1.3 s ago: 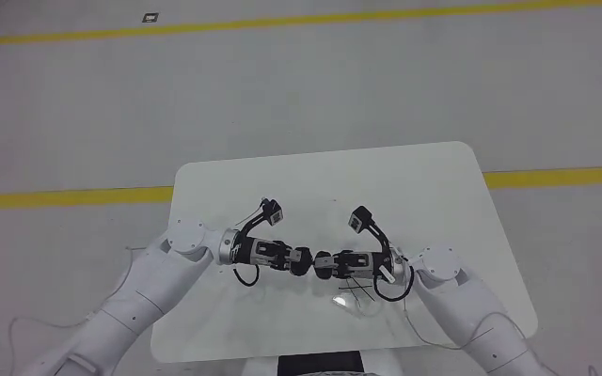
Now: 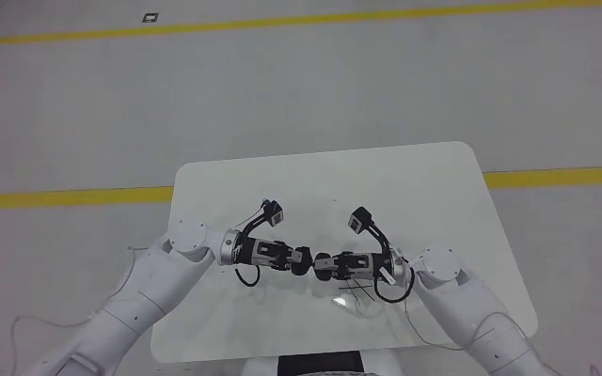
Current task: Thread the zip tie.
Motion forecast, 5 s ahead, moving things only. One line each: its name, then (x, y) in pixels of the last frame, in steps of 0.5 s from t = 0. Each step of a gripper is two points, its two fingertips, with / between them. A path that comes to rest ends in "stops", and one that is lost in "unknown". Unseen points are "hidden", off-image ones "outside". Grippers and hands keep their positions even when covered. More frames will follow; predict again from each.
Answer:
black zip tie: (298, 263) (298, 263) (297, 263) (296, 263) (289, 249) (271, 240) (272, 242) (274, 244) stops
robot's left gripper: (311, 261)/(311, 260) (312, 262)/(312, 262) (310, 261)/(310, 261) (310, 262)/(310, 261) (301, 246)/(301, 246) (279, 233)/(279, 233) (284, 236)/(284, 236) (290, 242)/(290, 242) stops
robot's right gripper: (312, 265)/(312, 265) (310, 268)/(310, 268) (312, 262)/(312, 264) (334, 242)/(323, 263) (341, 237)/(337, 250) (339, 263)/(365, 247) (336, 268)/(364, 249) (336, 268)/(364, 249) (336, 268)/(364, 249) (346, 287)/(386, 259) (344, 307)/(384, 275)

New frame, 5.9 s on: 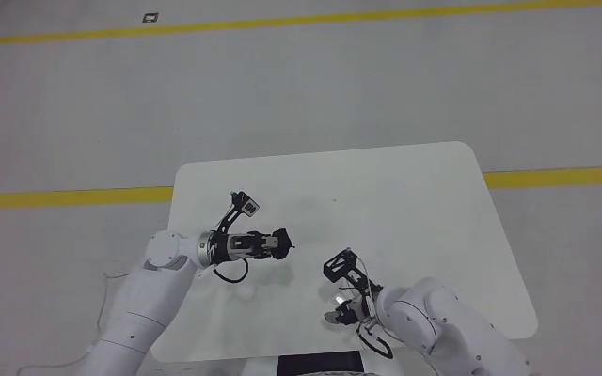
robot's right gripper: (323, 319)/(365, 285) (324, 315)/(370, 284) (327, 308)/(371, 278) (346, 290)/(348, 288) (344, 292)/(349, 289) (343, 291)/(354, 285) (347, 289)/(355, 285) (349, 289)/(354, 287) stops

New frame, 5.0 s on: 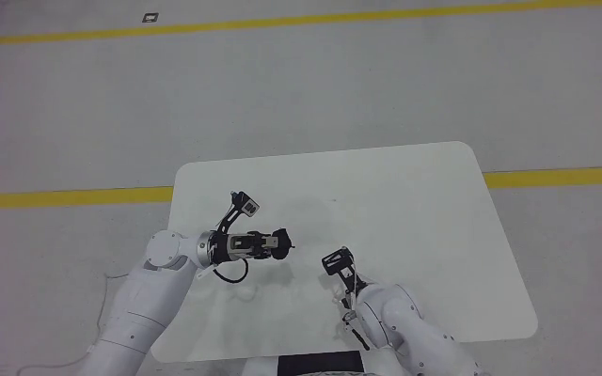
black zip tie: hidden hidden hidden hidden hidden hidden hidden (336, 277) (333, 264) (333, 261) (333, 258)
robot's right gripper: (351, 290)/(352, 290) (351, 291)/(353, 290) (343, 295)/(351, 290) (345, 296)/(351, 293) (348, 294)/(350, 293) (350, 292)/(350, 291) (340, 283)/(340, 283) (335, 277)/(336, 277) (333, 262)/(333, 261) (332, 256)/(332, 256) (332, 256)/(332, 256)

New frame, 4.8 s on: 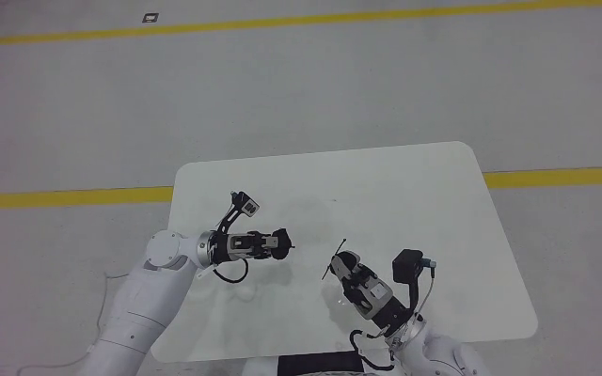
black zip tie: (277, 246) (282, 244) (288, 238) stops
black zip tie: (333, 258) (333, 258) (333, 258) (333, 258) (327, 251) (318, 238) (313, 228) stops
robot's left gripper: (290, 242)/(290, 242) (291, 242)/(291, 242) (301, 230)/(301, 229) stops
robot's right gripper: (332, 256)/(332, 256) (332, 256)/(332, 256) (332, 256)/(332, 256) (332, 256)/(332, 256) (329, 250)/(329, 250) (312, 234)/(312, 234) (313, 228)/(313, 228) (315, 220)/(316, 220) stops

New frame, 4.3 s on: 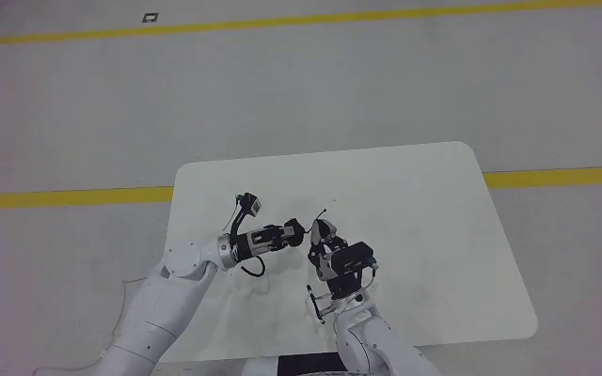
robot's right gripper: (315, 219)/(315, 219) (315, 219)/(315, 219) (314, 219)/(315, 219) (312, 221)/(313, 221) (311, 224)/(311, 224) (310, 226)/(311, 226) (309, 227)/(309, 227) (307, 228)/(308, 228) (307, 231)/(336, 222) (303, 251)/(354, 231) (300, 254)/(346, 237)

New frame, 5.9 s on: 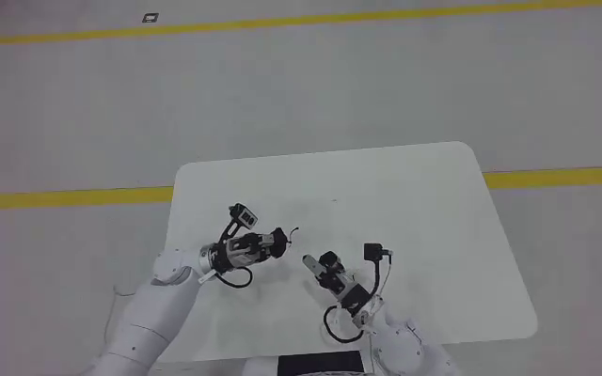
black zip tie: (290, 238) (289, 241) (288, 244) (290, 246) (291, 246) (290, 246) (290, 245) (290, 245) (291, 246) (293, 248) (297, 249)
robot's right gripper: (304, 257)/(323, 257) (310, 248)/(305, 263) (316, 240)/(295, 268) (318, 236)/(292, 268) (319, 235)/(292, 268) (319, 235)/(292, 268) (316, 239)/(288, 270) (299, 244)/(282, 263) (299, 240)/(285, 255) (300, 239)/(289, 251) (298, 242)/(295, 245)

